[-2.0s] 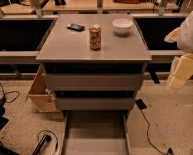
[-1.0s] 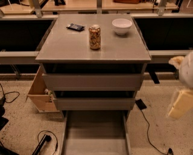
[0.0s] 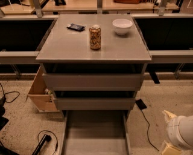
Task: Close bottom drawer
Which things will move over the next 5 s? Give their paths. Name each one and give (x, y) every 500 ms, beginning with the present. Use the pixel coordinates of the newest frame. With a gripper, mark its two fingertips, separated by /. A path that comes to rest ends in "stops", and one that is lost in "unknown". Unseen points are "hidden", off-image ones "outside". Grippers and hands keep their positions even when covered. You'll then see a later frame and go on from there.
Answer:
robot gripper with yellow fingers: (163, 112)/(159, 154) (162, 113)/(158, 154) (156, 118)/(153, 154) (149, 132)/(147, 154) (144, 142)/(142, 154) (143, 143)/(141, 154) (138, 147)/(136, 154) (133, 152)/(132, 154) outside outside outside

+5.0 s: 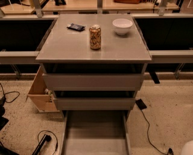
grey bottom drawer: (95, 135) (95, 135) (95, 132) (95, 128) (95, 124) (95, 120) (95, 117) (95, 114) (95, 112) (95, 110) (95, 109)
robot gripper with yellow fingers: outside outside outside (108, 154)/(108, 154) (106, 154)/(106, 154) (104, 149)/(105, 151) (106, 143)/(106, 145) (107, 140)/(108, 142) (109, 134)/(109, 136) (110, 132)/(110, 134) (111, 129)/(111, 131)

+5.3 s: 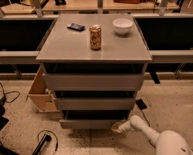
grey bottom drawer: (95, 108) (95, 107) (95, 106) (95, 106) (95, 105) stops
robot gripper with yellow fingers: (112, 128)/(112, 130) (112, 126)/(112, 128) (112, 125)/(112, 127) (112, 125)/(112, 127) (113, 122)/(112, 132) (114, 120)/(112, 138) (114, 120)/(112, 135) (115, 124)/(114, 129) (118, 120)/(118, 122) (120, 114)/(120, 116) (120, 114)/(120, 117)

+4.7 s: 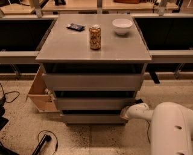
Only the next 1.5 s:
robot gripper with yellow fingers: (120, 114)/(120, 117) (122, 115)/(122, 117) (125, 115)/(125, 118) (135, 117)/(135, 119)

